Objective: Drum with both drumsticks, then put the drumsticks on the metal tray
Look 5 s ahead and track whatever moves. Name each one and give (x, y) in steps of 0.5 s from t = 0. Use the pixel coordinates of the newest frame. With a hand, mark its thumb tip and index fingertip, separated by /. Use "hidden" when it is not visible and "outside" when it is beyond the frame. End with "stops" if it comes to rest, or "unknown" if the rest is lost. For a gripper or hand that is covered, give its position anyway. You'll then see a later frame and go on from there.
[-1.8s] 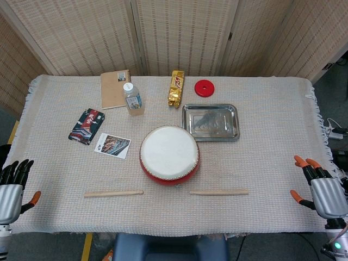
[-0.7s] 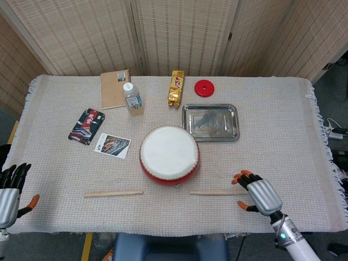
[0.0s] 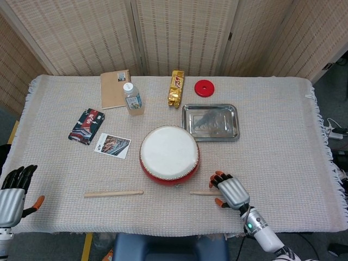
wooden drumstick: (219, 192) (219, 191) (225, 181) (236, 169) (239, 166) (233, 167) (228, 173) (225, 178) (231, 178) (252, 167) (265, 158)
left robot hand: (43, 196)/(36, 166) (42, 198)/(35, 167) (44, 198)/(37, 167) (44, 199)/(38, 168) (43, 201)/(37, 170) (42, 202)/(36, 171) (42, 204)/(36, 172) (42, 202)/(37, 171) (52, 198)/(50, 170) (74, 196)/(77, 174) (102, 198)/(106, 182)
right robot hand: (216, 200)/(210, 187) (212, 195)/(208, 189) (217, 184)/(214, 177) (235, 169)/(227, 167) (237, 169)/(228, 170) (227, 177)/(221, 179) (216, 187)/(221, 185) (215, 184)/(220, 188) (224, 182)/(227, 189) (247, 170)/(250, 178) (260, 160)/(263, 169)

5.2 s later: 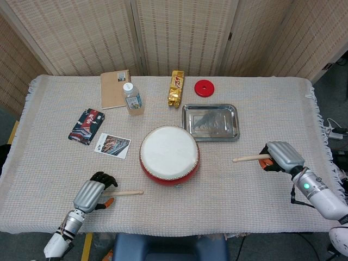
wooden drumstick: (266, 157) (274, 156) (279, 156) (278, 157) stops
wooden drumstick: (114, 194) (114, 194) (115, 195) (104, 187) (95, 175) (90, 173) (86, 179) (79, 184) (77, 188) (75, 192) (77, 193)
left robot hand: (113, 199)/(117, 185) (120, 197)/(123, 187) (122, 197)/(123, 191) (113, 185)/(111, 178) (96, 174)/(103, 172) (91, 174)/(101, 175) (95, 179)/(97, 181) (97, 184)/(89, 185) (98, 192)/(88, 195) (100, 199)/(87, 202) (100, 201)/(86, 205)
right robot hand: (262, 159)/(264, 168) (268, 159)/(271, 167) (272, 158)/(275, 167) (271, 160)/(274, 169) (271, 161)/(274, 169) stops

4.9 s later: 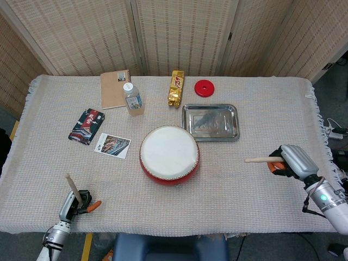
wooden drumstick: (279, 159) (278, 160) (253, 156) (230, 147) (215, 138) (211, 138) (210, 142) (210, 139) (209, 142) (209, 138) (208, 142)
wooden drumstick: (76, 192) (80, 196) (81, 180) (91, 164) (107, 153) (123, 154) (127, 151) (131, 154) (130, 151) (135, 154) (133, 151)
left robot hand: (101, 202)/(87, 206) (97, 199)/(83, 204) (85, 178)/(76, 188) (87, 162)/(80, 172) (101, 152)/(94, 161) (115, 152)/(108, 161) (118, 150)/(112, 158) (122, 151)/(116, 160) (121, 149)/(115, 159) (125, 152)/(119, 161) (125, 150)/(119, 159)
right robot hand: (270, 163)/(273, 171) (270, 164)/(273, 172) (248, 159)/(252, 167) (227, 150)/(231, 158) (211, 140)/(215, 148) (208, 140)/(212, 148) (208, 145)/(212, 152) (208, 142)/(211, 150) (208, 145)/(211, 152) (207, 141)/(211, 149) (206, 145)/(210, 152)

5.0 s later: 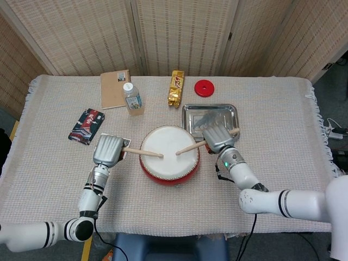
wooden drumstick: (208, 142) (208, 143) (210, 137) (208, 140) (208, 141) (209, 142) (224, 129) (222, 122) (215, 129) (215, 130) (214, 131)
wooden drumstick: (133, 151) (130, 147) (137, 153) (134, 150) (129, 147) (124, 145) (117, 147) (107, 146) (105, 146) (113, 146) (128, 147)
left robot hand: (125, 150)/(119, 159) (122, 146)/(116, 156) (127, 152)/(121, 160) (125, 149)/(119, 158) (121, 145)/(115, 156) (116, 143)/(110, 155) (109, 146)/(102, 157) (100, 145)/(93, 157) (97, 145)/(91, 157) (104, 144)/(98, 157) (120, 146)/(114, 157)
right robot hand: (206, 145)/(210, 152) (207, 146)/(211, 153) (208, 140)/(212, 148) (207, 142)/(211, 150) (206, 144)/(210, 151) (207, 145)/(211, 152) (222, 131)/(225, 138) (220, 125)/(222, 132) (216, 132)/(213, 115) (210, 135)/(204, 108) (207, 141)/(198, 113)

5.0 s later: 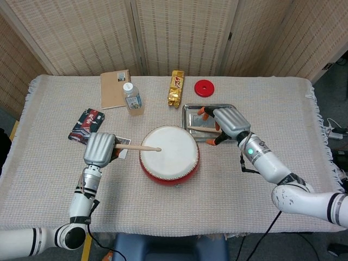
wooden drumstick: (128, 147) (143, 147) (153, 147) (156, 149) (156, 149) (156, 149) (156, 149) (158, 148) (163, 145) (168, 139) (186, 133)
left robot hand: (120, 146)/(114, 157) (133, 145)/(127, 156) (141, 146)/(136, 156) (144, 148)/(138, 157) (143, 148)/(138, 157) (143, 149)/(140, 150) (144, 150)/(144, 142) (143, 151)/(149, 128) (142, 149)/(149, 119) (136, 146)/(142, 117) (123, 143)/(126, 115)
right robot hand: (207, 141)/(198, 113) (184, 151)/(175, 126) (167, 156)/(161, 137) (156, 153)/(154, 143) (153, 152)/(154, 145) (154, 152)/(155, 146) (155, 151)/(156, 146) (160, 151)/(159, 144) (163, 148)/(162, 140) (169, 144)/(170, 142) (184, 138)/(189, 145)

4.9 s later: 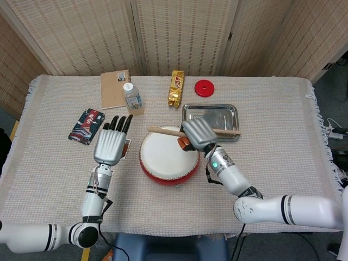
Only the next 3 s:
wooden drumstick: (181, 134) (209, 128) (224, 122) (220, 125) (214, 127) (211, 124) (209, 121)
left robot hand: (127, 144)/(132, 115) (105, 143)/(105, 114) (89, 146)/(85, 116) (83, 147)/(78, 117) (79, 146)/(73, 116) (75, 147)/(68, 117) (72, 147)/(64, 117)
right robot hand: (179, 139)/(184, 146) (206, 132)/(210, 139) (222, 126)/(225, 132) (220, 128)/(222, 133) (215, 132)/(215, 107) (227, 134)/(225, 109) (237, 136)/(234, 110)

